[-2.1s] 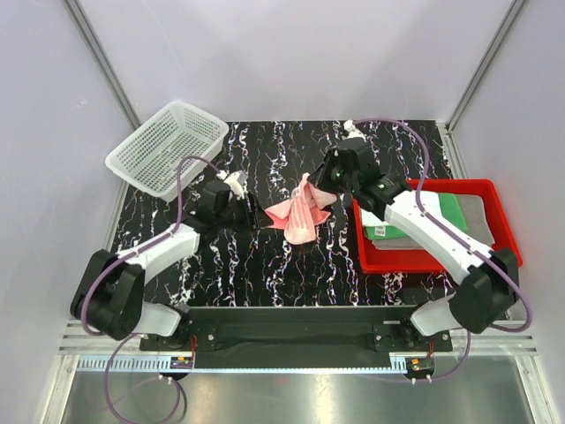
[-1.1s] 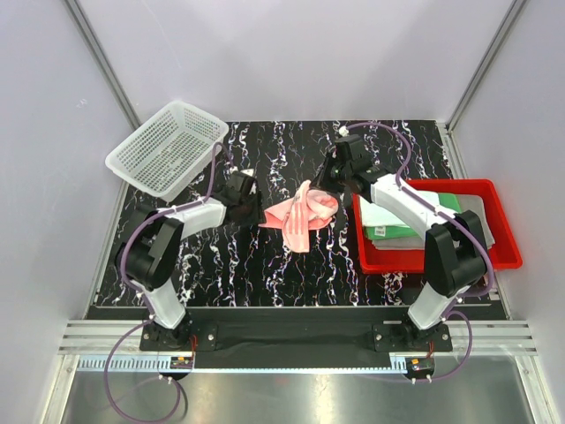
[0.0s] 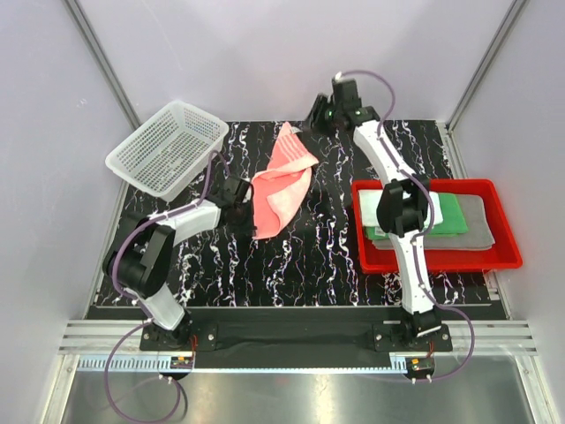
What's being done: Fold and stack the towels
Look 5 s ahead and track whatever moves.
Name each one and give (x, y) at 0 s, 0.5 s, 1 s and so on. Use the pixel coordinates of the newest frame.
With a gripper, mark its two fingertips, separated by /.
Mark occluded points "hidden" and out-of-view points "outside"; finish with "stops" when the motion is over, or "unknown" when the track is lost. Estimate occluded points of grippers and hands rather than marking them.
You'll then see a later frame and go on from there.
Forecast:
pink rabbit towel: (282, 183) (280, 185) (280, 186) (280, 186) (280, 187) (279, 185) (288, 185) (308, 212) (292, 223) (287, 221) (286, 188)
robot's left gripper: (254, 233)/(254, 233) (250, 233)/(250, 233) (252, 238)/(252, 238) (253, 237)/(253, 237) (252, 237)/(252, 237) (251, 221)/(251, 221) (238, 148)/(238, 148) (237, 158)/(237, 158) (230, 185)/(230, 185) (233, 182)/(233, 182) (235, 118)/(235, 118)
robot's right gripper: (301, 127)/(311, 132) (287, 182)/(297, 181) (269, 197)/(277, 196) (265, 204)/(273, 203) (280, 200)/(280, 200) (288, 186)/(288, 186) (328, 141)/(328, 141) (345, 141)/(345, 141) (335, 179)/(335, 179) (336, 180)/(336, 180) (318, 112)/(318, 112)

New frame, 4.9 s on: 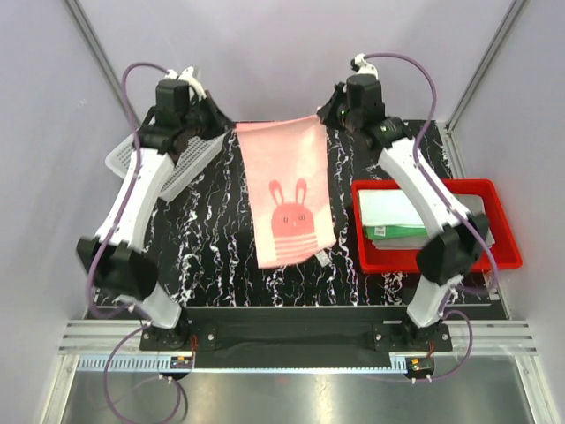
pink rabbit towel: (287, 191) (281, 172) (281, 181) (280, 190) (271, 200) (268, 204) (268, 204) (268, 204) (268, 204) (265, 210) (263, 213)
robot's left gripper: (233, 124)/(233, 124) (247, 128)/(247, 128) (247, 169)/(247, 169) (244, 201)/(244, 201) (236, 225)/(236, 225) (235, 228)/(235, 228) (235, 228)/(235, 228) (235, 228)/(235, 228) (234, 227)/(234, 227) (224, 212)/(224, 212) (227, 242)/(227, 242)
robot's right gripper: (320, 113)/(320, 113) (307, 125)/(307, 125) (318, 167)/(318, 167) (317, 199)/(319, 200) (316, 201)/(324, 204) (308, 216)/(316, 218) (310, 216)/(311, 216) (307, 215)/(312, 217) (308, 215)/(308, 215) (303, 204)/(303, 204) (304, 233)/(304, 233)

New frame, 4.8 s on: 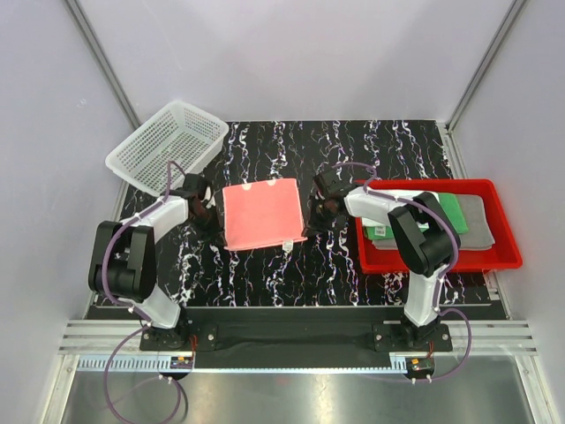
pink rabbit towel: (263, 214) (263, 213) (264, 214) (267, 216) (270, 217) (271, 217) (271, 217) (271, 216) (273, 214) (276, 213) (277, 219)
robot's left gripper: (226, 243)/(226, 243) (227, 244)/(227, 244) (228, 237)/(228, 237) (223, 246)/(233, 242) (220, 191)/(231, 189) (222, 198)/(232, 199) (224, 196)/(233, 197) (231, 196)/(232, 196) (236, 195)/(236, 195) (238, 187)/(238, 187) (237, 200)/(237, 200)
robot's right gripper: (304, 234)/(304, 234) (304, 232)/(304, 232) (308, 224)/(308, 224) (311, 232)/(312, 232) (314, 234)/(322, 235) (295, 174)/(306, 172) (294, 184)/(299, 183) (294, 183)/(295, 183) (301, 184)/(301, 184) (305, 176)/(305, 176) (313, 192)/(313, 192)

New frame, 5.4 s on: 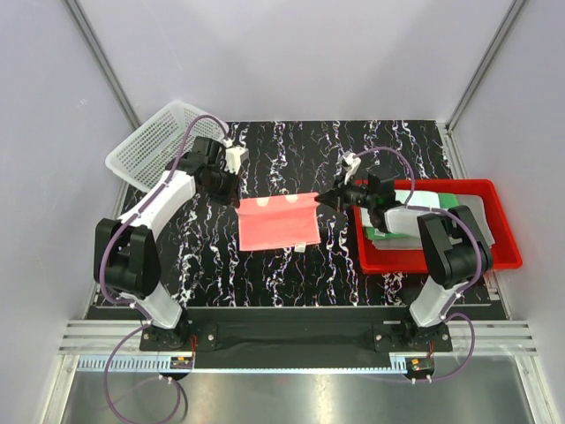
pink rabbit towel: (278, 222) (279, 229) (281, 233) (282, 234) (285, 235) (285, 235) (284, 235) (297, 236) (352, 219) (391, 201) (403, 204)
robot's left gripper: (238, 205)/(238, 205) (240, 228)/(240, 228) (232, 234)/(238, 236) (245, 241)/(250, 241) (238, 240)/(245, 239) (225, 210)/(234, 209) (223, 208)/(233, 206) (223, 208)/(233, 207) (226, 207)/(235, 206) stops
robot's right gripper: (317, 197)/(317, 197) (319, 214)/(319, 214) (321, 235)/(326, 234) (311, 233)/(315, 233) (312, 236)/(324, 237) (315, 231)/(330, 232) (311, 233)/(319, 235) (329, 231)/(329, 231) (381, 207)/(381, 207) (426, 193)/(426, 193) (435, 187)/(464, 196)

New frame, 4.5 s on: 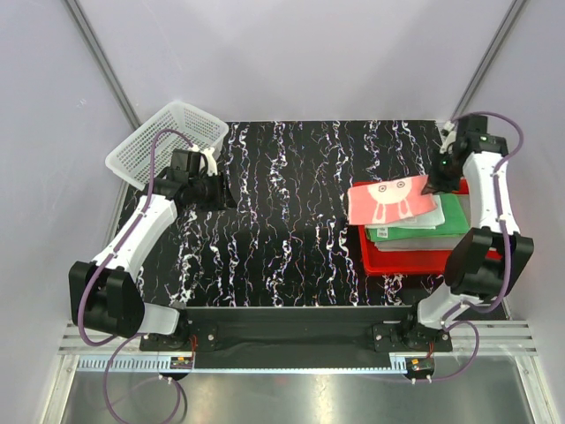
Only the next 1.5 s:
pink rabbit towel: (391, 201) (403, 204) (411, 207) (411, 207)
robot's left gripper: (227, 207)/(236, 205) (228, 205)/(238, 204) (226, 171)/(249, 172) (210, 181)/(235, 190)
robot's right gripper: (426, 193)/(426, 193) (436, 187)/(464, 196) (373, 158)/(399, 167) (373, 182)/(398, 186)

